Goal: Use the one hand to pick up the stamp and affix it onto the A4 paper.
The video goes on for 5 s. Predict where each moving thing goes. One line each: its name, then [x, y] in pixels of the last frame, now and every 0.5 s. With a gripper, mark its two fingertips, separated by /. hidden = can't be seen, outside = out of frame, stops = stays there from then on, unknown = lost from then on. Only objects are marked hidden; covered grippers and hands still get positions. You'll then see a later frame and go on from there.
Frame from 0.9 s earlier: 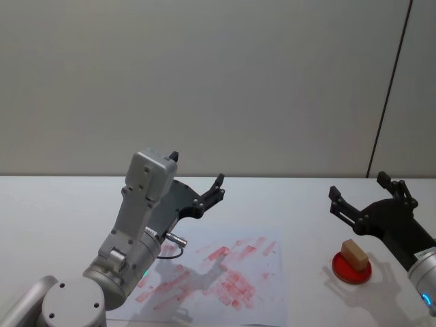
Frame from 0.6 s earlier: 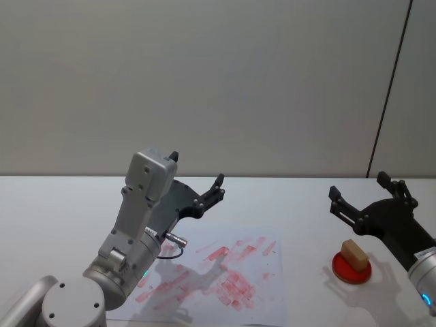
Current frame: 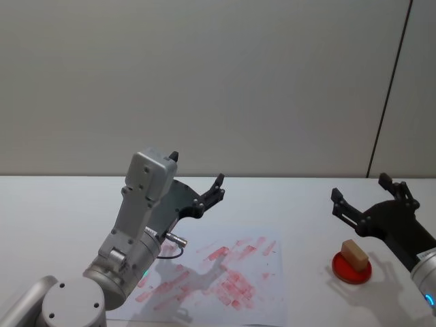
wooden block stamp: [354, 255] [354, 255] [354, 255] [354, 255] [354, 255] [354, 255] [346, 245] [325, 236] [295, 237] [272, 248] [262, 259]
robot's right gripper: [336, 194]/[381, 179] [345, 216]/[387, 200] [349, 242]/[389, 226] [344, 252]/[381, 237] [336, 258]/[368, 245] [341, 255]/[358, 248] [345, 245]/[353, 241] [322, 232]/[331, 227] [289, 235]/[296, 230] [266, 247]/[274, 241] [256, 258]/[263, 252]

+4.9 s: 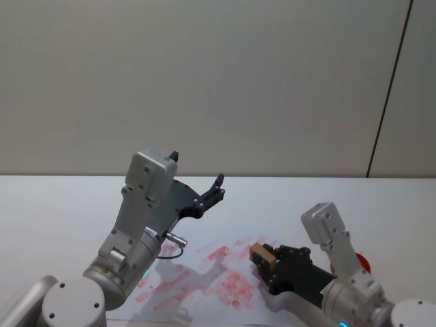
wooden block stamp: [263, 258] [259, 265] [258, 266] [259, 266] [285, 230] [314, 221] [336, 233] [347, 246] [352, 255] stops
robot's right gripper: [257, 256]/[265, 250] [253, 263]/[260, 257] [252, 267]/[259, 261] [253, 266]/[260, 260] [275, 223]/[283, 218] [310, 217]/[318, 212] [331, 233]/[340, 228] [341, 244]/[350, 240] [346, 253]/[354, 248] [338, 255]/[362, 242] [333, 235]/[370, 216]

